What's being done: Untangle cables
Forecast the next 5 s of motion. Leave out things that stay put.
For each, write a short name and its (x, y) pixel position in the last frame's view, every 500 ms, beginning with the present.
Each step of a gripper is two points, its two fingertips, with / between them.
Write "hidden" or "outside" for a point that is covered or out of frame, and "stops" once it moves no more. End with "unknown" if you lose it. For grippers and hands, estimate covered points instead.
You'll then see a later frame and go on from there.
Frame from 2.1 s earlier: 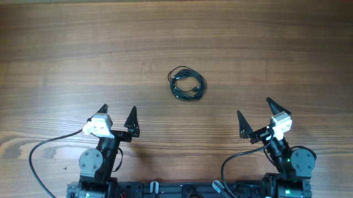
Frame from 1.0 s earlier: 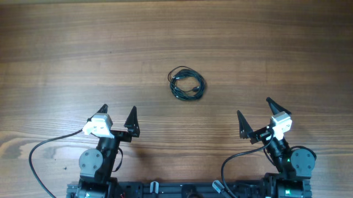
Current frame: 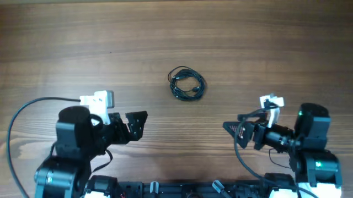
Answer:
robot's left gripper: (120, 114)/(145, 113) (132, 88)/(159, 86) (129, 86)/(156, 85) (121, 92)/(149, 90) (121, 94)/(150, 92) (121, 94)/(150, 92) (121, 94)/(150, 92) (121, 95)/(149, 93) (121, 95)/(149, 94) (121, 95)/(149, 94) (120, 100)/(149, 98)
robot's right gripper: (225, 124)/(238, 116) (209, 86)/(229, 80) (185, 98)/(199, 89) (172, 96)/(184, 86) (175, 90)/(185, 83) (179, 88)/(180, 88) (178, 80)/(189, 75) (181, 89)/(186, 86) (176, 92)/(182, 88) (177, 80)/(177, 80) (210, 60)/(210, 60)

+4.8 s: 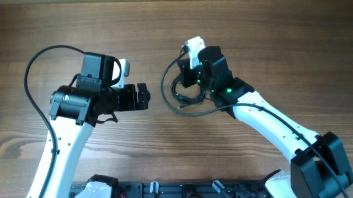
black USB cable: (188, 89) (189, 87) (188, 86) (187, 85) (187, 84) (181, 84) (181, 84) (181, 84) (179, 84) (180, 94) (185, 87)
black USB cable: (188, 91) (189, 89) (188, 89) (188, 88) (187, 88) (181, 87) (181, 87) (181, 87) (179, 86) (180, 97) (186, 87)
thin black cable: (188, 89) (189, 88) (188, 87) (187, 86) (187, 85) (181, 85) (181, 85) (181, 85) (179, 85) (180, 96) (185, 87)
robot's left gripper: (120, 98)/(149, 96) (120, 100)/(149, 98) (125, 93)/(151, 92) (142, 97)/(164, 98) (150, 100)/(174, 103) (149, 102)/(173, 105) (149, 102)/(173, 105) (149, 102)/(174, 105) (149, 102)/(174, 105) (147, 104)/(174, 107) (154, 106)/(179, 110)
robot's right gripper: (180, 61)/(180, 61) (218, 69)/(243, 79) (200, 87)/(216, 105) (185, 98)/(196, 111) (185, 98)/(189, 104) (184, 97)/(190, 103) (198, 85)/(210, 93) (193, 83)/(202, 90) (192, 90)/(195, 92) (197, 97)/(197, 97) (204, 76)/(205, 76)

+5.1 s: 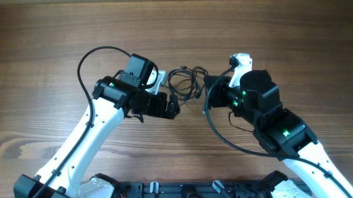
black USB cable: (186, 84) (200, 95) (213, 105) (213, 105) (213, 105) (204, 92) (196, 80) (199, 113) (195, 108) stops
black USB cable: (187, 84) (203, 100) (218, 115) (218, 115) (218, 115) (209, 102) (200, 88) (203, 111) (201, 103) stops
thin black cable: (186, 84) (200, 98) (213, 112) (213, 112) (213, 112) (205, 99) (197, 86) (196, 117) (194, 111) (193, 109) (193, 108)
robot's left gripper: (154, 107)/(179, 111) (155, 107)/(180, 111) (148, 98)/(175, 100) (113, 94)/(140, 84) (114, 98)/(141, 88) (116, 99)/(142, 89) (116, 104)/(142, 94) (124, 107)/(150, 99) (142, 108)/(168, 107) (133, 98)/(160, 95) (132, 99)/(160, 95)
robot's right gripper: (206, 78)/(207, 78) (248, 117)/(262, 124) (200, 91)/(220, 91) (176, 96)/(191, 92) (176, 95)/(189, 94) (176, 90)/(179, 91) (170, 56)/(170, 56) (197, 80)/(200, 79) (201, 117)/(229, 115) (199, 138)/(212, 141) (198, 132)/(198, 132)

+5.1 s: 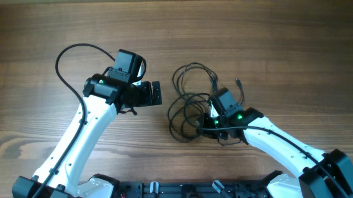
black USB cable: (194, 106) (189, 98) (188, 97) (187, 97) (188, 96) (196, 94) (202, 96) (237, 103) (278, 111) (286, 109) (244, 107)
black USB cable: (200, 101) (195, 95) (194, 95) (194, 95) (194, 96) (196, 102) (202, 105) (214, 107) (223, 111) (225, 118) (222, 116)
thin black cable: (192, 108) (187, 100) (186, 99) (186, 99) (186, 100) (188, 106) (192, 110) (202, 115) (213, 124) (218, 132) (213, 129)
robot's left gripper: (132, 99)/(160, 95) (132, 100)/(160, 97) (132, 100)/(160, 96) (132, 101)/(159, 97) (132, 101)/(159, 98) (132, 105)/(160, 102) (179, 122)/(199, 137) (186, 123)/(204, 142) (188, 120)/(206, 139) (247, 100)/(257, 131) (250, 99)/(250, 99)
robot's right gripper: (198, 131)/(198, 131) (174, 100)/(194, 100) (189, 105)/(207, 106) (190, 91)/(208, 83) (193, 90)/(195, 89) (210, 55)/(210, 55) (221, 62)/(221, 62) (323, 41)/(324, 41) outside outside (332, 77)/(332, 77)

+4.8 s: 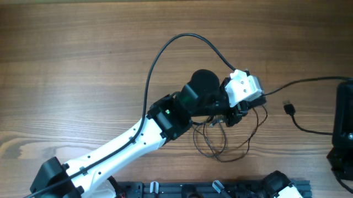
black USB cable: (274, 114) (183, 93) (120, 92) (111, 93) (115, 93) (110, 93) (104, 96) (102, 97) (115, 92) (124, 88) (124, 90)
black USB cable: (225, 119) (216, 110) (164, 99) (157, 104) (161, 113) (163, 116) (164, 113) (166, 110) stops
thin black cable: (217, 133) (204, 122) (149, 106) (147, 116) (159, 132) (161, 136) (161, 136) (161, 134) (161, 134) (157, 135) (157, 135)
robot's left gripper: (266, 100)/(266, 101) (158, 60)/(158, 60) (78, 61)/(78, 61) (116, 73)/(116, 73) (82, 59)/(82, 59) (80, 47)/(80, 47) (65, 53)/(65, 53) (57, 60)/(57, 60) (90, 55)/(90, 55) (111, 68)/(111, 68) (116, 70)/(116, 70)
robot's right gripper: (342, 80)/(342, 80) (295, 81)/(336, 81) (185, 103)/(209, 92) (166, 111)/(182, 97) (165, 110)/(182, 96) (166, 135)/(179, 119) (154, 125)/(174, 108) (171, 153)/(191, 130) (135, 140)/(154, 115) (141, 80)/(142, 80) (124, 87)/(145, 70)

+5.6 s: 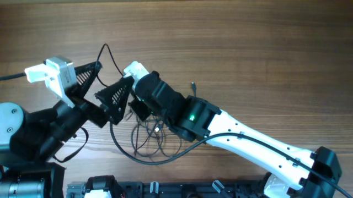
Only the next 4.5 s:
black USB cable: (125, 93) (219, 70) (343, 66) (333, 106) (330, 117) (330, 117) (329, 117) (329, 116) (332, 111) (338, 106)
thin black cable: (157, 135) (164, 133) stops
robot's left gripper: (102, 63)/(131, 77) (71, 72)/(105, 68) (91, 84)/(119, 76) (96, 92)/(124, 85) (96, 93)/(124, 86) (96, 94)/(125, 87) (97, 94)/(125, 87) (98, 94)/(126, 86) (100, 94)/(127, 87) (100, 96)/(128, 89)
robot's right gripper: (130, 89)/(131, 89) (244, 53)/(245, 53) outside outside (294, 115)/(295, 129) (317, 112)/(320, 133) (313, 95)/(318, 118) (304, 114)/(305, 118) (296, 127)/(296, 128) (327, 110)/(327, 110)

